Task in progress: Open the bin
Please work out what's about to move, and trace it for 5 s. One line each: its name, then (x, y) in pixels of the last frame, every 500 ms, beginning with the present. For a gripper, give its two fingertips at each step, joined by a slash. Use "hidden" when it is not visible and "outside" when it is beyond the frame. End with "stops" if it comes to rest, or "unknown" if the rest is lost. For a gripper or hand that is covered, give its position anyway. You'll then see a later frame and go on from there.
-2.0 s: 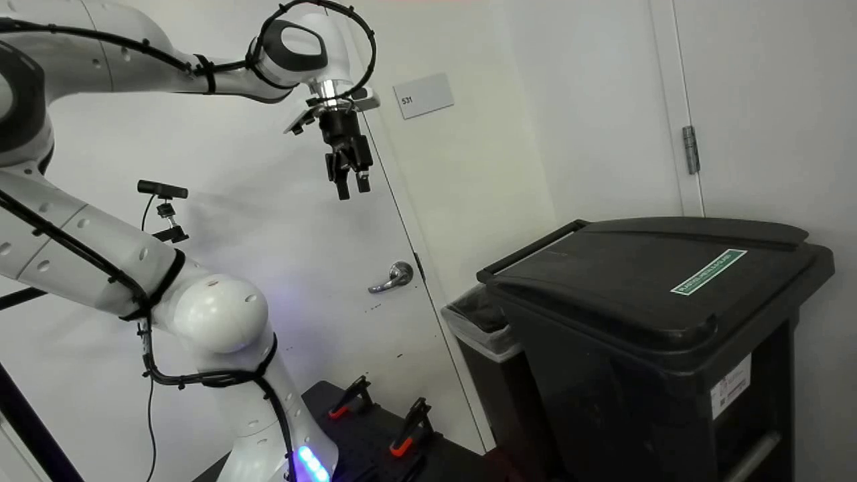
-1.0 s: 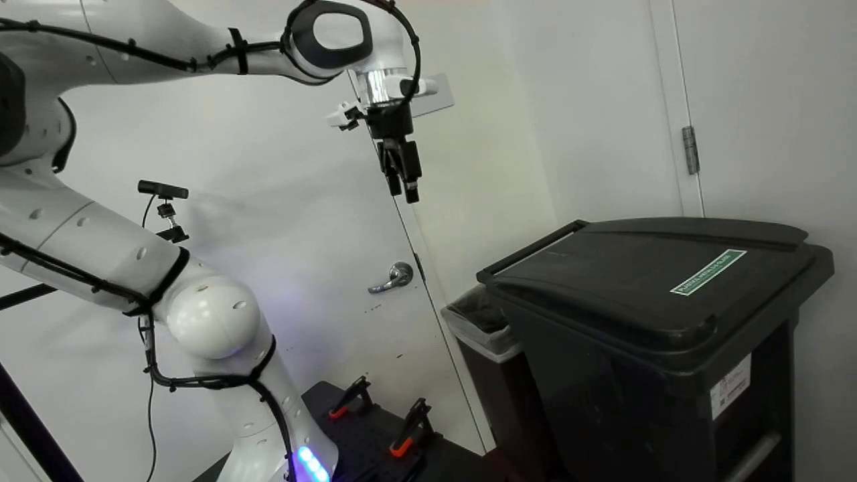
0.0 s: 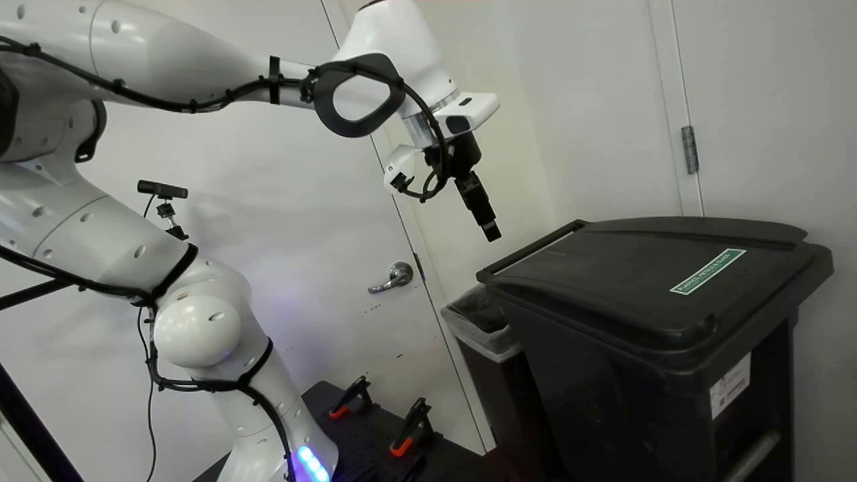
gripper: (497, 236)/(484, 215) (534, 232)/(526, 198) (573, 272)/(581, 220) (582, 314)/(595, 260) (582, 324)/(595, 271) (598, 310)/(603, 253) (622, 361)/(623, 301) (633, 375)/(635, 316) (624, 355)/(626, 300) (626, 334)/(626, 282) (623, 319)/(623, 271)

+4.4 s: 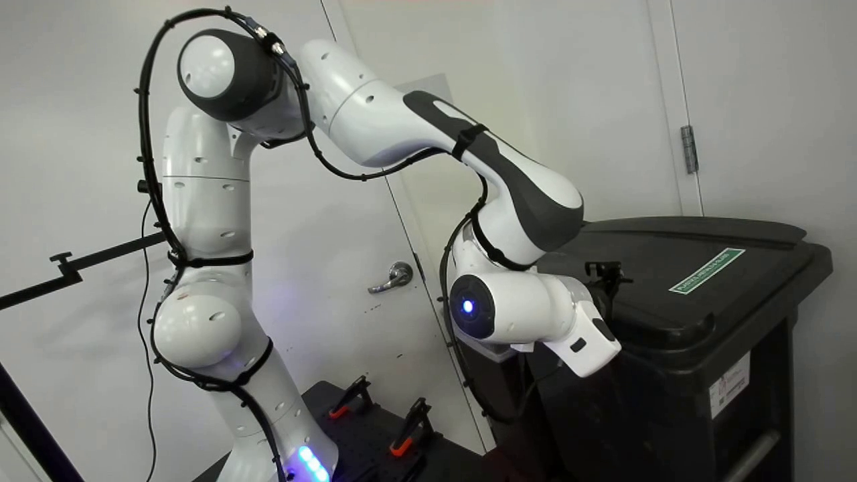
gripper: (626, 339)/(627, 286) (622, 318)/(622, 270) (630, 321)/(631, 273) (629, 336)/(628, 287) (610, 358)/(612, 306) (604, 339)/(605, 287) (604, 318)/(604, 269) (620, 317)/(622, 268) (634, 323)/(636, 285) (638, 314)/(639, 300) (635, 310)/(635, 296)

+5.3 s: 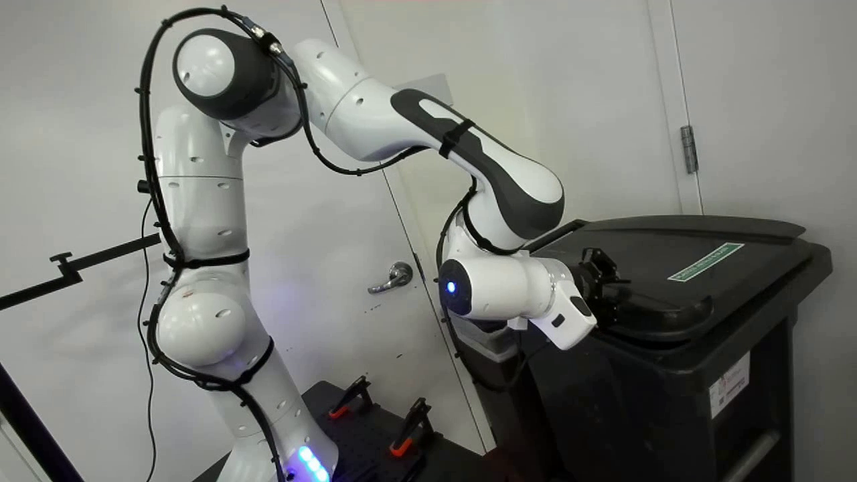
black bin lid: (647, 270) (643, 249) (641, 238) (639, 233) (640, 237) (643, 248) (642, 243) (633, 214) (626, 195) (620, 183) (615, 176)
gripper: (625, 299)/(625, 285) (605, 269)/(604, 255) (604, 260)/(602, 247) (601, 248)/(597, 235) (601, 261)/(597, 248) (605, 269)/(600, 256) (603, 264)/(598, 251) (583, 230)/(575, 218) (553, 187)/(544, 178) (554, 185)/(547, 175) (558, 176)/(551, 166)

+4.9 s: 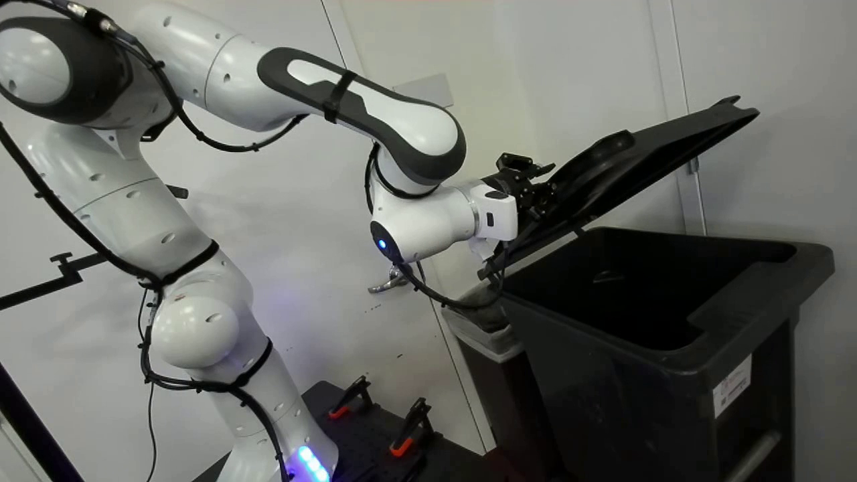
black bin lid: (619, 179) (605, 167) (597, 161) (590, 157) (558, 150) (537, 146) (532, 146) (527, 147) (513, 152) (499, 157) (495, 162)
gripper: (559, 181)/(552, 171) (548, 159)/(540, 149) (542, 151)/(531, 137) (534, 144)/(533, 142) (495, 122)/(493, 121) (471, 113)/(469, 113) (469, 113)/(467, 113) (460, 113)/(459, 112) (442, 115)/(440, 115) (428, 121)/(427, 122) (420, 128)/(419, 129)

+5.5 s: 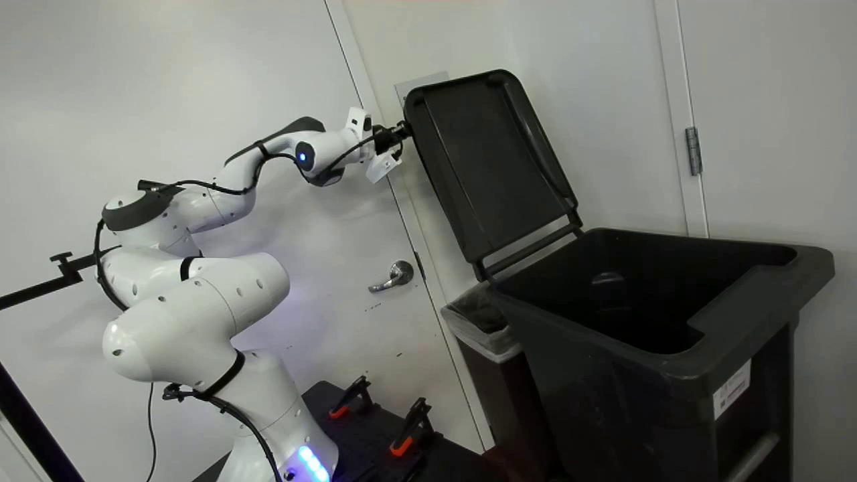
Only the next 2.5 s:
gripper: (416, 131)/(415, 132) (413, 135)/(412, 135) (407, 150)/(406, 151) (400, 155)/(394, 166) (386, 153)/(378, 176) (393, 148)/(378, 169)

